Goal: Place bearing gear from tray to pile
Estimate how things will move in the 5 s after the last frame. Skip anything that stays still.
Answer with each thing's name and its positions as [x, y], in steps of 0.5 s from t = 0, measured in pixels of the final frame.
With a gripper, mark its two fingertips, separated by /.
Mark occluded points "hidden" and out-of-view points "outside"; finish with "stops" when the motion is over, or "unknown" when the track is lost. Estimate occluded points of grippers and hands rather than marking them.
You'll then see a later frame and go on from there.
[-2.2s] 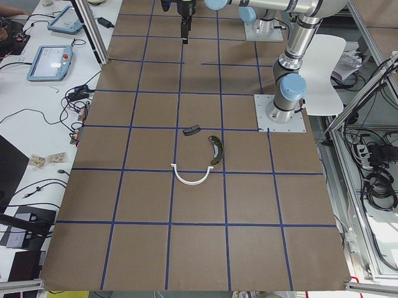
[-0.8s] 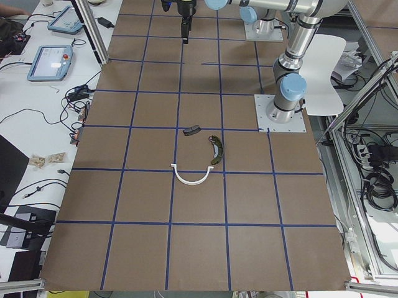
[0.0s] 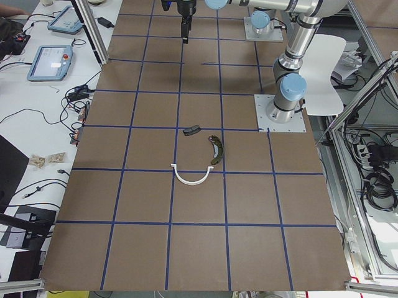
small black bearing gear: hidden hidden hidden [184, 62] [184, 62] [184, 62] [184, 62] [184, 62] [184, 62] [184, 62] [182, 76]
robot's left gripper: [186, 44]/[188, 31] [186, 44]/[189, 32] [186, 44]/[189, 31] [186, 44]/[189, 32] [184, 47]/[185, 34] [177, 48]/[178, 36] [180, 54]/[181, 45] [183, 63]/[184, 54] [183, 64]/[184, 58] [184, 64]/[184, 61] [180, 64]/[180, 62]
robot's right gripper: outside [185, 26]/[185, 24] [185, 54]/[185, 52] [182, 55]/[183, 51] [175, 21]/[177, 13] outside outside outside outside outside outside

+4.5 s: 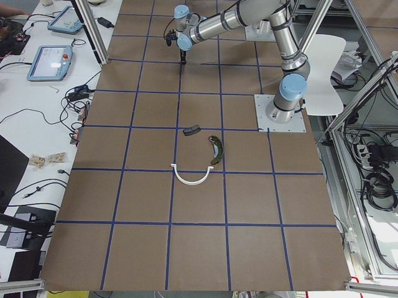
small black bearing gear: [184, 62] [182, 76] [179, 91] [178, 108] [179, 132] [180, 142] stops
small black bearing gear: hidden hidden hidden hidden hidden hidden hidden hidden hidden [188, 32] [185, 46]
robot's left gripper: [184, 63]/[184, 61] [180, 65]/[180, 62] [176, 80]/[177, 77] [178, 113]/[178, 110] [179, 137]/[180, 133] [180, 145]/[181, 139] [177, 141]/[181, 127] [169, 124]/[174, 112] [160, 117]/[166, 103] [165, 98]/[170, 84] [171, 86]/[174, 74]
robot's right gripper: outside outside outside outside outside outside outside outside [198, 14]/[196, 12] [187, 36]/[186, 35] [179, 56]/[179, 54]

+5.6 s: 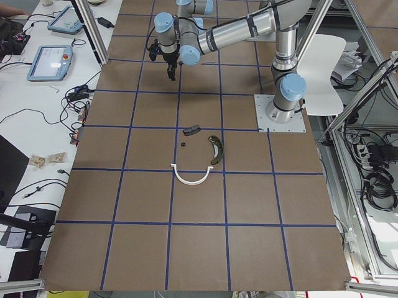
small black bearing gear: [181, 63] [181, 63] [181, 63] [181, 63] [181, 63] [181, 63] [181, 63] [174, 75] [172, 98] [178, 130] [180, 137]
robot's left gripper: [174, 80]/[176, 68] [179, 68]/[179, 58] [184, 62]/[183, 52] [183, 64]/[183, 55] [181, 65]/[181, 57] [181, 65]/[181, 60] [181, 65]/[180, 63] [174, 73]/[174, 71] [171, 101]/[172, 98] [181, 137]/[182, 133] [186, 149]/[188, 145]
robot's right gripper: [178, 55]/[178, 48] [177, 14]/[178, 6] outside outside outside outside stops

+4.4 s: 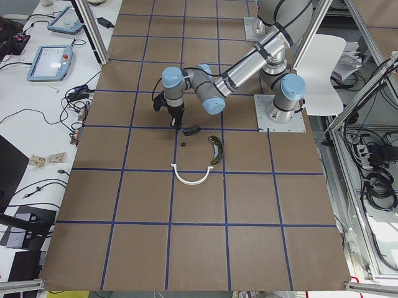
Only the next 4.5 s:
small black bearing gear: [178, 129] [180, 135] [181, 142] [183, 149] stops
robot's left gripper: [178, 128]/[179, 124] [186, 147]/[187, 143] [186, 151]/[187, 147] [183, 151]/[184, 147] [180, 149]/[182, 143] [168, 125]/[174, 111] [164, 79]/[168, 67] [180, 52]/[184, 41] [188, 47]/[190, 34] [191, 46]/[191, 33]

